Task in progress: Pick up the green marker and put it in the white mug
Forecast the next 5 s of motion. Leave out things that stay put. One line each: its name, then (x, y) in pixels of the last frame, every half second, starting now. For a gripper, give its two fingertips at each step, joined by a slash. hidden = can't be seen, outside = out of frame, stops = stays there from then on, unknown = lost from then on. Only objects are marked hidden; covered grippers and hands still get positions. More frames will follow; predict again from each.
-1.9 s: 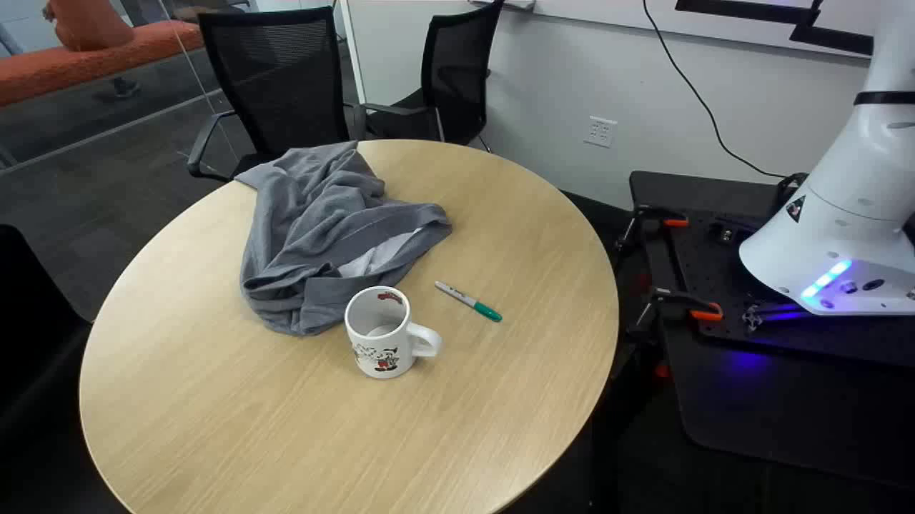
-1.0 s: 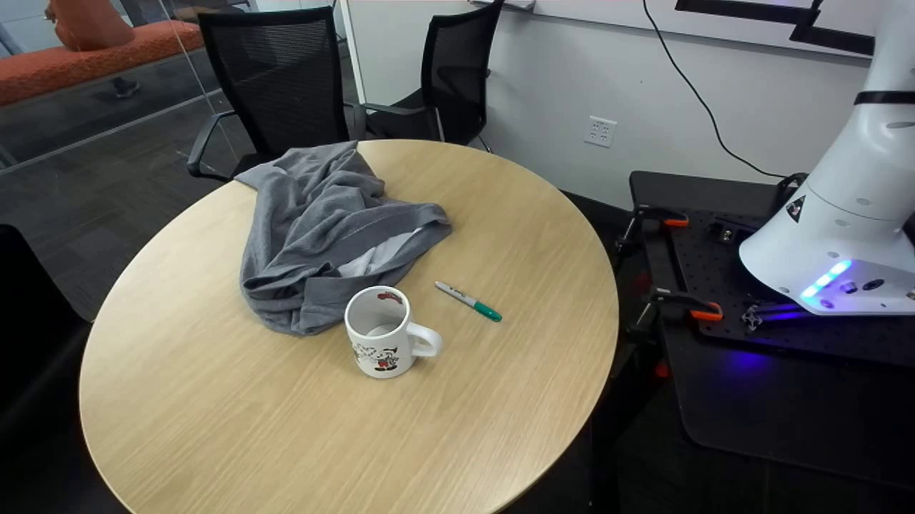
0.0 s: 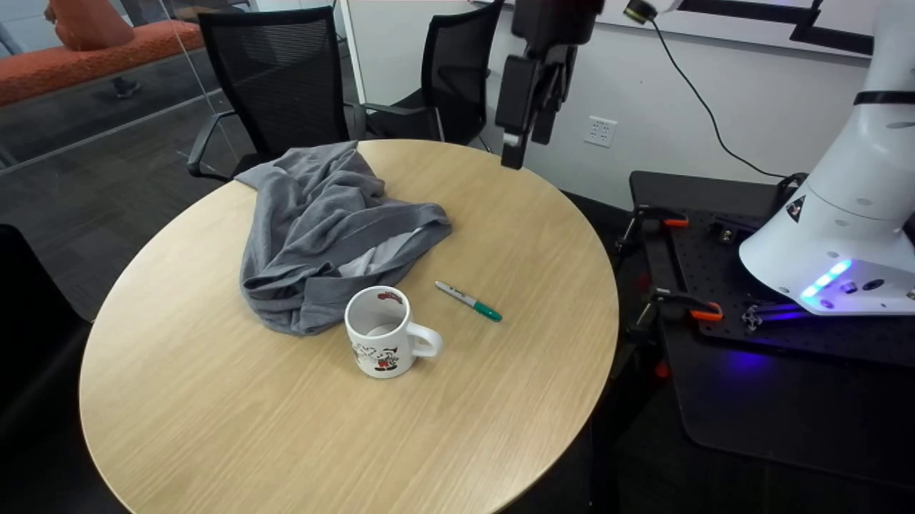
gripper: (536, 142)/(511, 165) (512, 191)/(484, 219) (508, 195)/(481, 223) (500, 226)/(472, 255) (485, 248)/(456, 278) (482, 256)/(449, 285) (481, 270)/(449, 300) (486, 283)/(456, 314) (481, 296)/(463, 314) (470, 303)/(465, 308) (459, 295)/(454, 299)

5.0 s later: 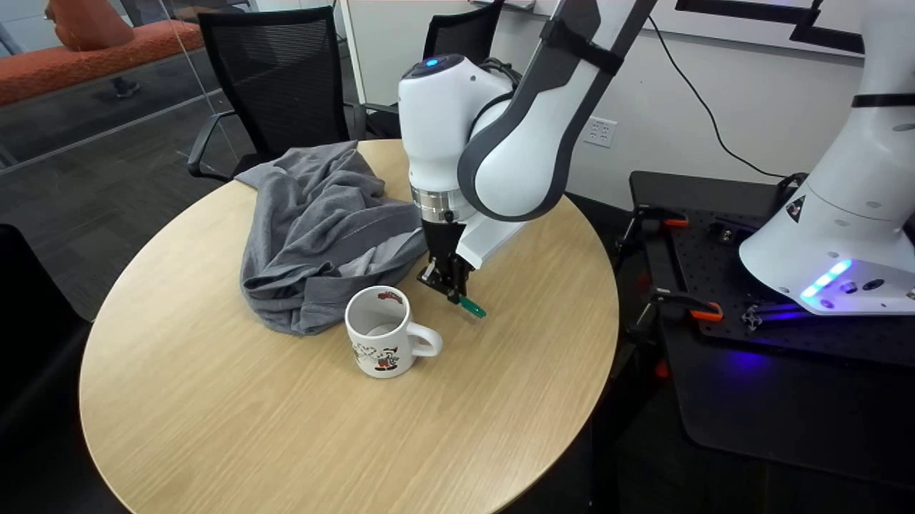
green-capped marker: (453, 296) (452, 270) (450, 213) (436, 206) (422, 203) (408, 210) (391, 223) (373, 238) (353, 257) (334, 276) (342, 287)
gripper: (459, 295)/(454, 299) (456, 271)/(451, 276) (455, 213)/(449, 218) (456, 203)/(450, 208) (428, 204)/(425, 209) (415, 209)/(416, 214) (396, 224)/(399, 229) (379, 241)/(384, 246) (351, 268)/(357, 273) (342, 279)/(349, 284) (347, 295)/(354, 299)

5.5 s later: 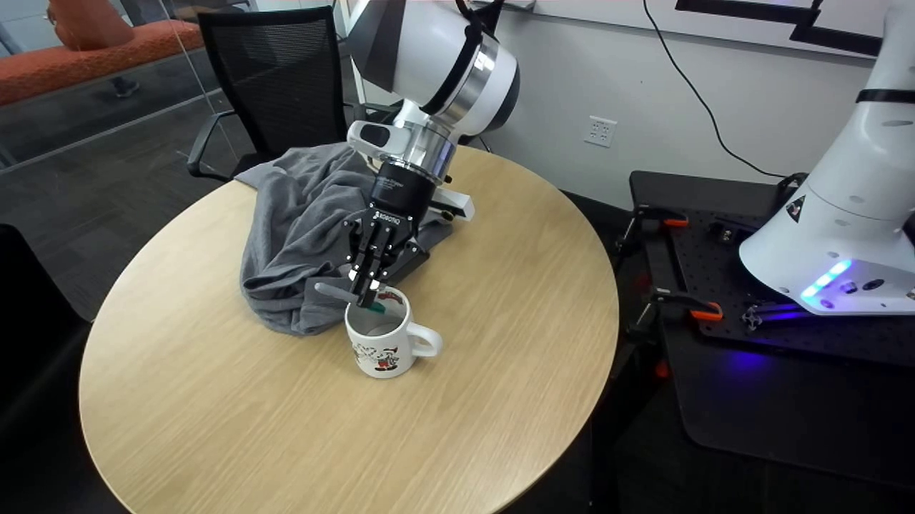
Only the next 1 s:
green-capped marker: (350, 298) (361, 314) (372, 329)
gripper: (357, 302)/(365, 306) (344, 297)/(380, 315) (318, 269)/(380, 298)

